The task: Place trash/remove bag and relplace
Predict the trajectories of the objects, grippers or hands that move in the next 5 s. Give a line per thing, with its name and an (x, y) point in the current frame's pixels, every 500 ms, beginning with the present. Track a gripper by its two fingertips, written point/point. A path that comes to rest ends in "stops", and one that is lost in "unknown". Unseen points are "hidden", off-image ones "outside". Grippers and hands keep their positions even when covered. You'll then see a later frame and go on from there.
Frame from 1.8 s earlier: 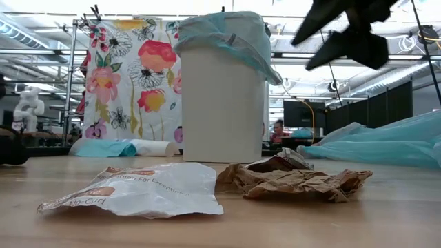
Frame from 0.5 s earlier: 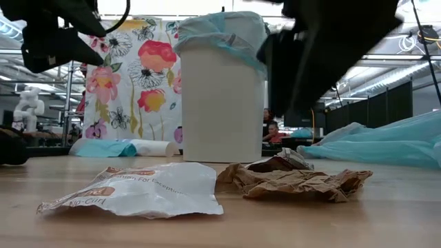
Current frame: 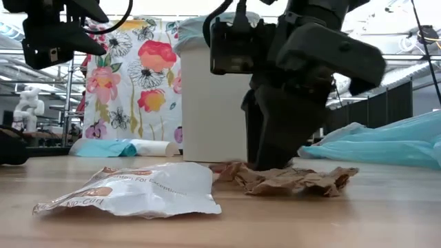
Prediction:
red and white crumpled wrapper: (252, 169) (270, 58) hidden hidden hidden hidden hidden hidden hidden hidden hidden
crumpled brown paper: (288, 180) (287, 180) (287, 180) (287, 180) (287, 180) (287, 180) (287, 180) (287, 180) (287, 180) (292, 166) (320, 94)
robot's left gripper: (99, 53)/(100, 24) (107, 46)/(109, 15) (126, 56)/(131, 31) (141, 67)/(147, 47) (149, 81)/(154, 65) (160, 87)/(164, 76) (174, 57)/(176, 44) (164, 38)/(162, 21) (165, 38)/(167, 15) (155, 29)/(158, 2) (159, 35)/(163, 10)
robot's right gripper: (259, 189)/(254, 184) (277, 82)/(277, 82) outside outside (230, 34)/(237, 40) outside/(284, 5) outside (401, 32)/(403, 47) (386, 69)/(351, 82) (328, 176)/(299, 166) (343, 162)/(342, 162)

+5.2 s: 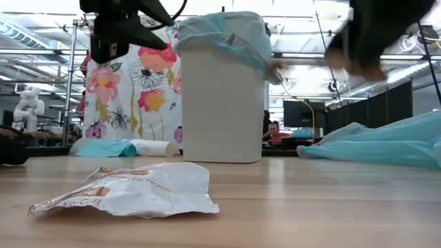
white printed pouch: (138, 192) (138, 192) (138, 192) (138, 192) (138, 192) (138, 192) (131, 196) (118, 203) (116, 206) (122, 205) (128, 205)
robot's left gripper: (162, 47)/(167, 25) (165, 69)/(170, 51) (174, 81)/(178, 66) (175, 82)/(178, 67) (181, 72)/(182, 55) (174, 39)/(171, 20) (150, 113)/(150, 97) (132, 191)/(129, 192) (125, 203)/(125, 203) (133, 152)/(133, 152) (154, 132)/(157, 122)
robot's right gripper: (351, 86)/(350, 86) outside outside (242, 30)/(249, 35) outside/(297, 3) outside outside outside outside/(429, 6) outside/(426, 14) (438, 2)/(429, 27)

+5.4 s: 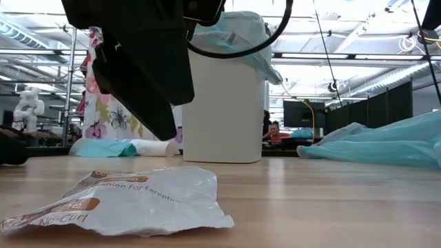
white printed pouch: (132, 204) (133, 207) (135, 210) (144, 203) (160, 186) (165, 193) (165, 193) (165, 193) (165, 193) (163, 195) (160, 184)
robot's left gripper: (159, 139)/(169, 108) (158, 143)/(131, 109) (151, 212)/(103, 241) (155, 213)/(151, 217) (176, 160)/(176, 160) (183, 121)/(183, 121) (177, 22)/(177, 22) outside (66, 56)/(66, 56) (20, 72)/(20, 72) outside
robot's right gripper: (439, 4)/(429, 29) outside/(430, 27) outside/(430, 22) outside/(431, 21) outside/(430, 22) outside/(429, 19) outside/(431, 27) (389, 51)/(373, 84) (207, 70)/(214, 107) (153, 174)/(169, 172) (150, 222)/(152, 222)

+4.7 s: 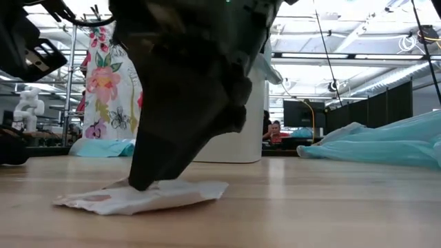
white printed pouch: (141, 196) (172, 175) (199, 153) (211, 160) (220, 172) (220, 171) (216, 163) (231, 153) hidden hidden (236, 12)
robot's left gripper: (7, 71)/(7, 71) outside outside outside (1, 58)/outside (1, 58)/outside (0, 57)/outside (6, 39)/outside (98, 42)/(96, 39) (129, 62)/(127, 60) (157, 75)/(156, 73)
robot's right gripper: (145, 217)/(167, 209) (157, 198)/(157, 198) (193, 117)/(193, 117) (222, 125)/(225, 126) (229, 113)/(219, 117) (199, 172)/(199, 159) (206, 226)/(209, 207) (213, 180)/(213, 180) (190, 16)/(190, 16) outside outside

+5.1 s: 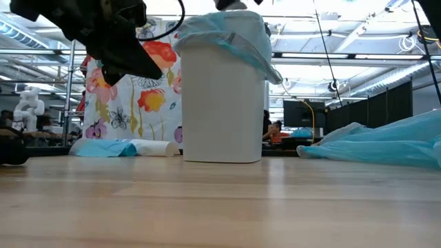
light blue bin liner: (227, 40) (227, 40) (227, 40) (227, 40) (227, 40) (227, 40) (227, 40) (227, 40) (228, 39) (228, 35) (226, 26)
robot's left gripper: (158, 77)/(157, 75) (162, 77)/(162, 75) (166, 86)/(167, 84) (148, 69)/(149, 68) (137, 62)/(137, 61) (137, 64)/(137, 63) (140, 64)/(140, 63) (140, 64)/(141, 63) (142, 73)/(143, 72) (144, 82)/(144, 81) (144, 82)/(144, 81)
robot's right gripper: (218, 7)/(219, 8) (223, 28)/(228, 32) (234, 33)/(238, 38) (263, 3)/(269, 13) (288, 15)/(300, 21) (305, 67)/(323, 73) (300, 78)/(310, 94) (282, 72)/(288, 88) (272, 78)/(275, 88) (271, 48)/(271, 48) (259, 2)/(259, 2)

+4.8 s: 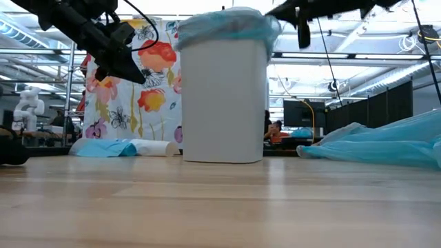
white trash bin: (223, 87) (227, 82) (224, 82) (222, 82) (226, 80) (233, 77) (234, 78) (234, 75) (238, 75) (245, 77) (249, 79)
light blue bin liner: (227, 29) (223, 22) (223, 19) (222, 17) (224, 13) (229, 8) (236, 8) (236, 4) (238, 4) (243, 9) (247, 12)
robot's left gripper: (144, 82)/(144, 81) (145, 81)/(146, 80) (145, 80)/(146, 79) (166, 65)/(167, 64) (189, 65)/(189, 64) (194, 61)/(195, 60) (195, 60)/(195, 59) stops
robot's right gripper: (264, 17)/(264, 17) (247, 5)/(247, 5) (241, 19)/(241, 19) (240, 17)/(240, 17) (236, 6)/(236, 6) outside outside outside outside outside outside

